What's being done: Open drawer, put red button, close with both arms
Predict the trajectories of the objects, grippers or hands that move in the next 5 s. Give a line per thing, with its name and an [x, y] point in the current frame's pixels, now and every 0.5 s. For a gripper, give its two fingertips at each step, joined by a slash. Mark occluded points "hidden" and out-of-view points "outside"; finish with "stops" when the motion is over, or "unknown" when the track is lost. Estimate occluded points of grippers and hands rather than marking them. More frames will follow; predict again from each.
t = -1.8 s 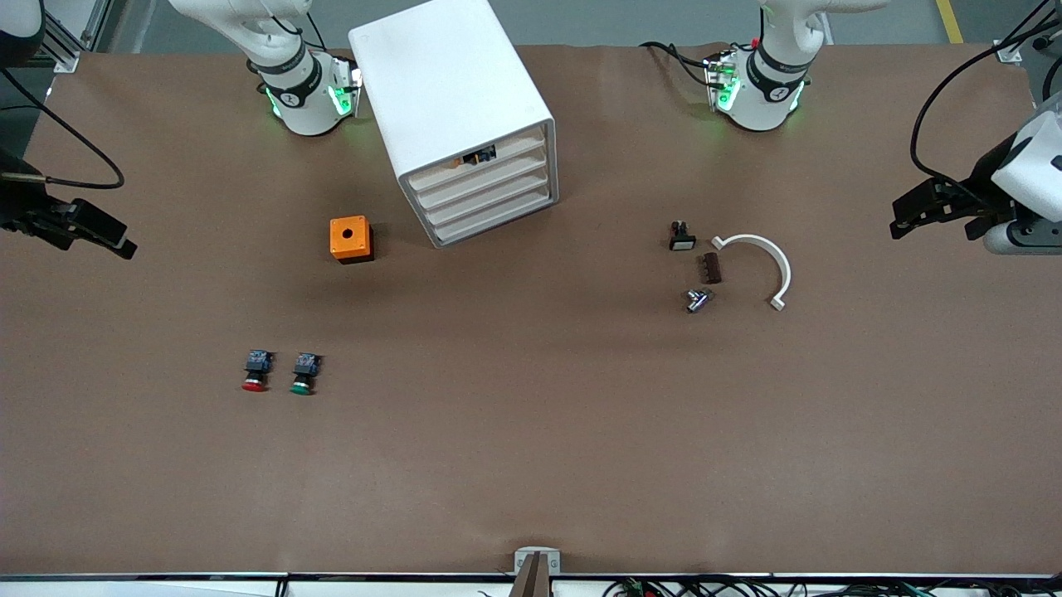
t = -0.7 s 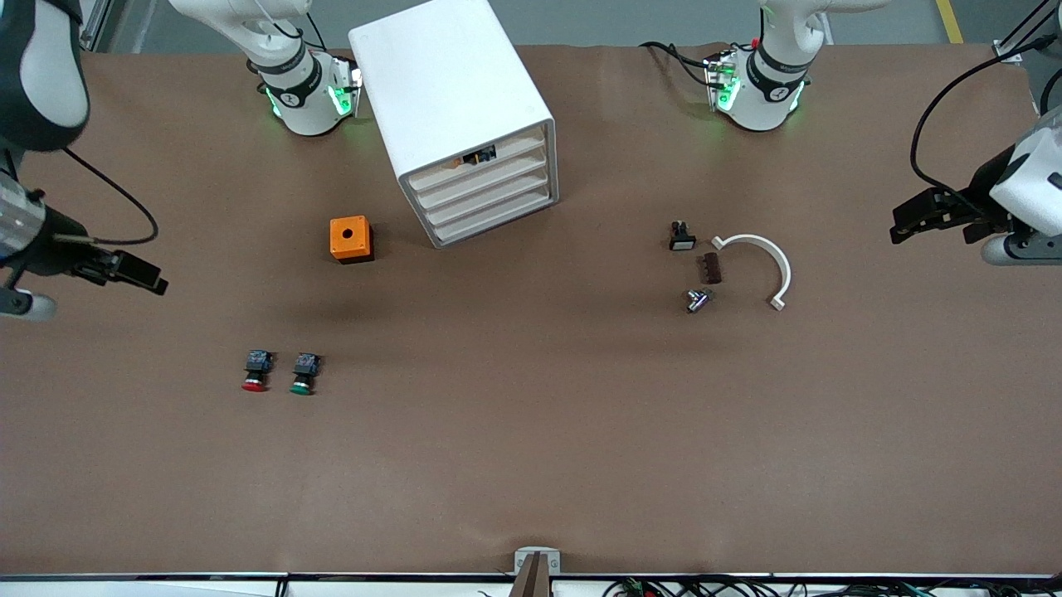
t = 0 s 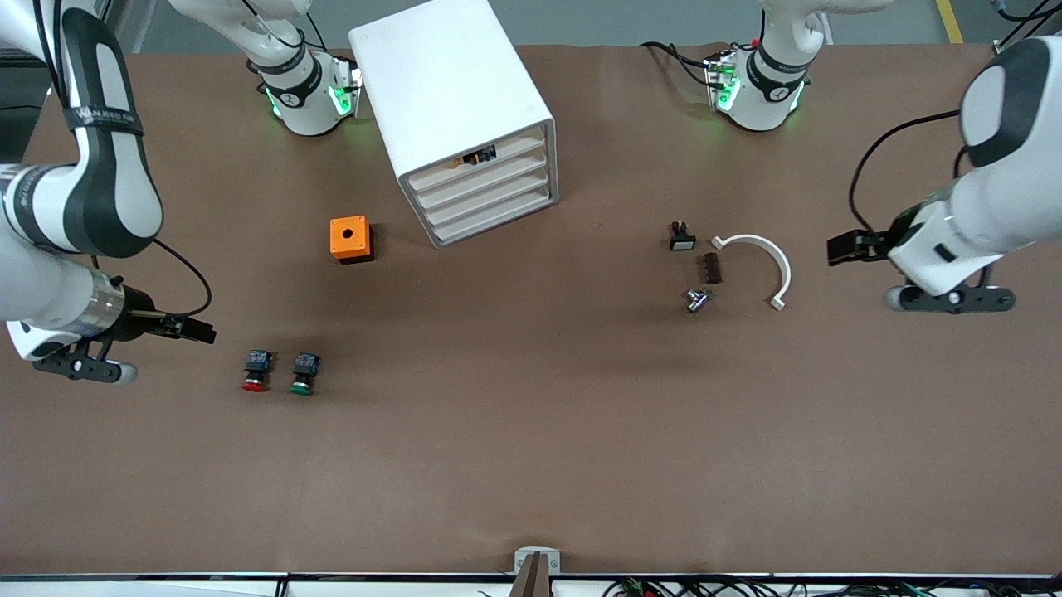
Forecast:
red push button: [257, 370] [257, 370] [257, 370] [257, 370] [257, 370] [258, 371] [258, 371] [250, 364] [248, 346] [265, 316] [283, 280]
white drawer: [463, 131] [463, 131] [463, 131] [463, 131] [463, 131] [463, 131] [463, 131] [463, 131] [463, 131] [464, 135] [478, 167]
robot's left gripper: [829, 260]/[890, 260] [713, 258]/[762, 234] [628, 262]/[654, 216] [578, 242]/[588, 198] [555, 233]/[560, 196] [535, 205]/[537, 187] [522, 187]/[523, 171] [512, 169]/[512, 156] [510, 161]/[510, 156] [511, 163]/[511, 159] [524, 192]/[524, 188]
robot's right gripper: [163, 330]/[212, 338] [189, 352]/[235, 359] [218, 357]/[260, 364] [236, 359]/[276, 365] [242, 358]/[279, 364] [256, 360]/[273, 363] [257, 363]/[275, 365] [241, 352]/[260, 354] [249, 327]/[269, 332] [270, 293]/[289, 303] [287, 256]/[306, 269]

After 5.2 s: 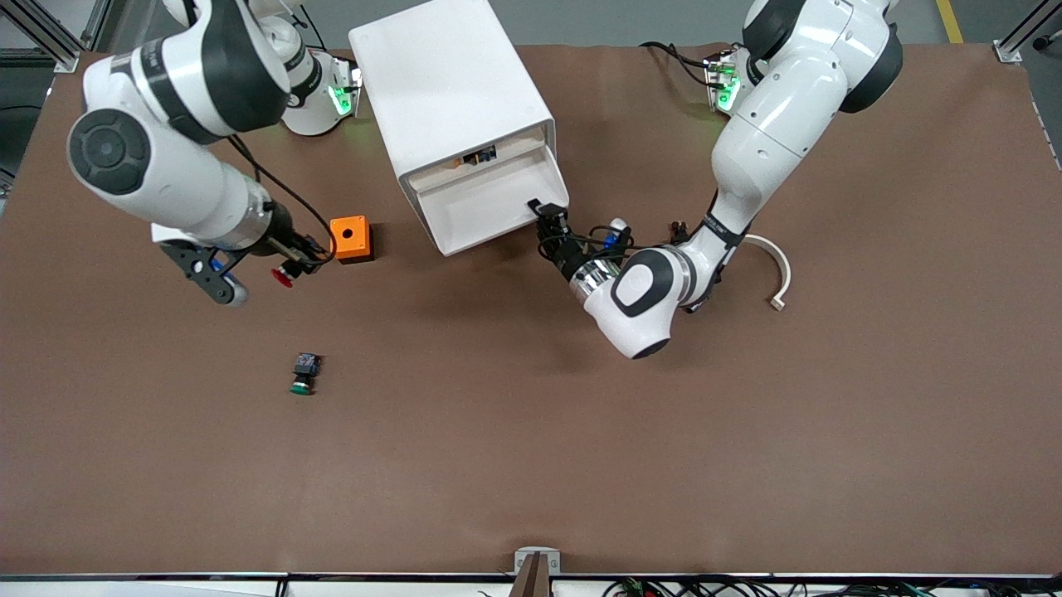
red push button: [292, 267] [352, 240] [415, 231] [471, 232] [497, 237] [498, 239] [498, 240] [498, 240] [498, 240] [488, 222] [478, 197]
white drawer: [484, 181] [498, 209] [498, 209] [498, 209] [498, 209] [498, 209] [498, 209] [498, 209] [498, 209] [488, 189] [475, 161]
robot's left gripper: [529, 204]/[529, 199] [542, 232]/[542, 226] [543, 250]/[543, 227] [537, 275]/[551, 234] [546, 292]/[572, 252] [545, 313]/[577, 277] [538, 322]/[573, 292] [522, 309]/[562, 285] [511, 279]/[552, 258] [505, 256]/[546, 236] [488, 227]/[527, 205]
robot's right gripper: [303, 244]/[321, 259] [371, 221]/[385, 239] [434, 212]/[445, 230] [488, 215]/[498, 232] [512, 221]/[522, 237] [504, 219]/[521, 249] [441, 225]/[473, 263] [326, 252]/[370, 283] [221, 272]/[272, 293] [129, 278]/[184, 287] [84, 252]/[144, 255]

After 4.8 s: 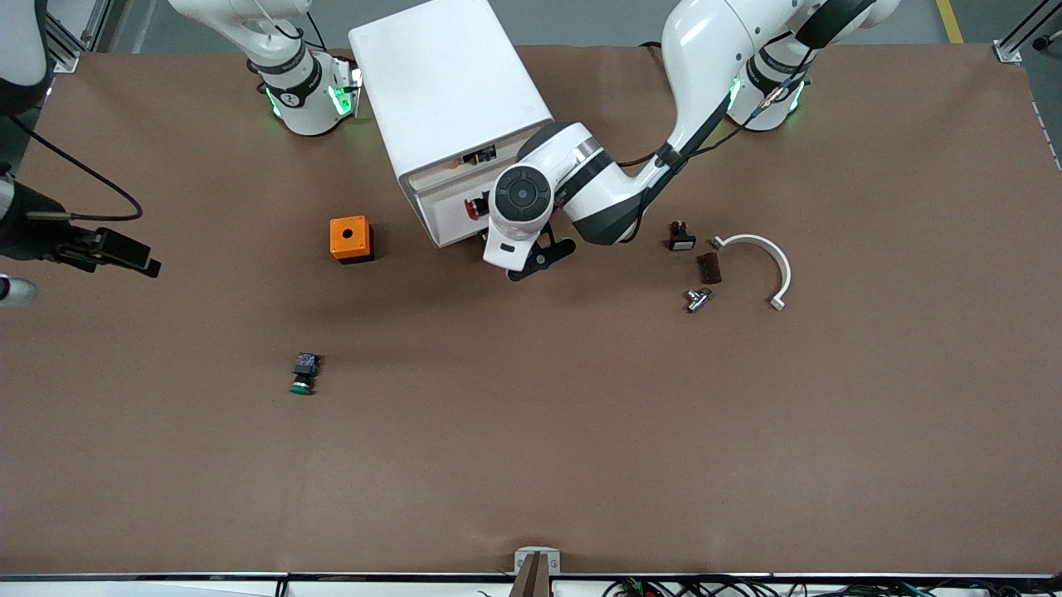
red push button: [480, 206] [476, 188] [473, 172] stops
white drawer: [480, 171] [471, 149] [463, 131] stops
robot's left gripper: [493, 237]/[533, 216] [482, 216]/[520, 192] [478, 207]/[515, 183] [476, 204]/[513, 180] [476, 206]/[513, 182] [500, 252]/[540, 225] [619, 266]/[669, 241] [760, 245]/[820, 236] [843, 207]/[906, 205] [875, 215]/[937, 215] [899, 216]/[964, 215]
robot's right gripper: [99, 266]/[157, 270] [76, 239]/[138, 242] [67, 214]/[131, 217] [63, 214]/[127, 218] [61, 215]/[126, 220] [52, 223]/[117, 228] stops

